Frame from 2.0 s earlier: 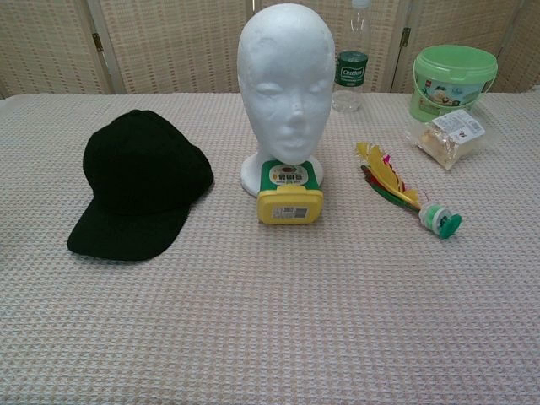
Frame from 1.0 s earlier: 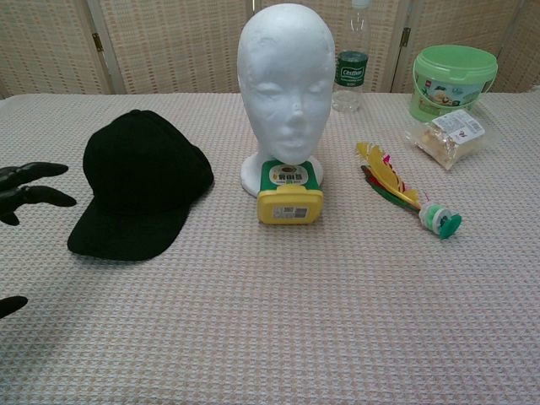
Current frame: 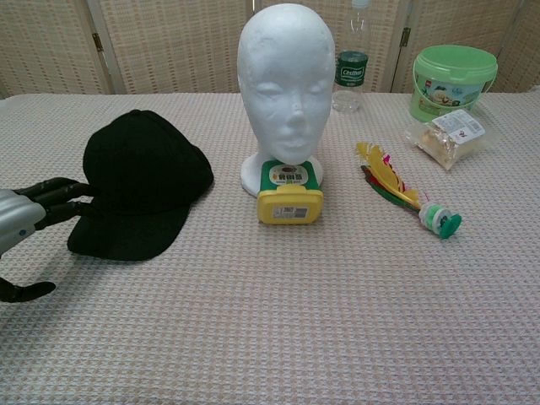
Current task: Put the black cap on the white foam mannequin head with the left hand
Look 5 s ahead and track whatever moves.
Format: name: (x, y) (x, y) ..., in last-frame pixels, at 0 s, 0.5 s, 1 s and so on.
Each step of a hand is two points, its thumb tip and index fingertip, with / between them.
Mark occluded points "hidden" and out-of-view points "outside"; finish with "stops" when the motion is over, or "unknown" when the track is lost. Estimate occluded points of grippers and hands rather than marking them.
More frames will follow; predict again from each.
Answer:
black baseball cap: (140, 186) (140, 186) (140, 186) (140, 186) (140, 186) (140, 186) (141, 185) (139, 166) (127, 126) (86, 76) (80, 21)
left robot hand: (55, 286)/(102, 213) (77, 273)/(106, 205) (90, 268)/(109, 206) (96, 265)/(110, 209) (100, 259)/(109, 215) (105, 250)/(108, 225) (107, 245)/(106, 233) (97, 222)/(95, 211) (75, 179)/(69, 169) (31, 133)/(22, 121) (15, 65)/(5, 52)

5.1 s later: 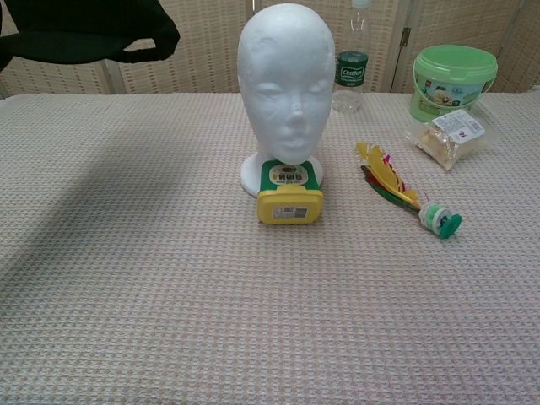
black baseball cap: (81, 10) (94, 0) (127, 0) (177, 0) (216, 0) (262, 0) (285, 0) (287, 19) (278, 35) (277, 42) (277, 42)
left robot hand: (13, 51)/(3, 37) (25, 0)/(19, 0) (62, 0)/(57, 0) (110, 0)/(105, 0) outside outside (219, 21)/(221, 3) (223, 51)/(228, 20) (214, 83)/(240, 6) (197, 104)/(247, 5) (142, 113)/(193, 19)

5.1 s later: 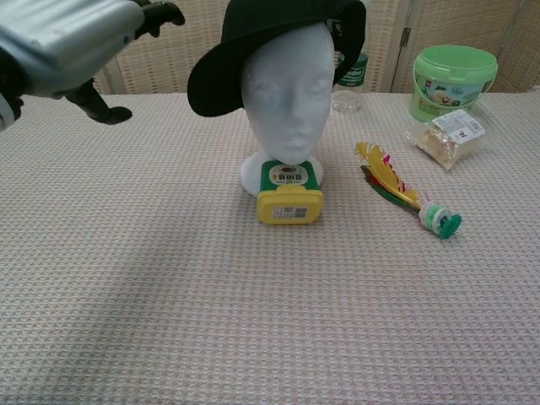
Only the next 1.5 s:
left robot hand: (131, 115)/(182, 22) (66, 105)/(86, 8) outside outside

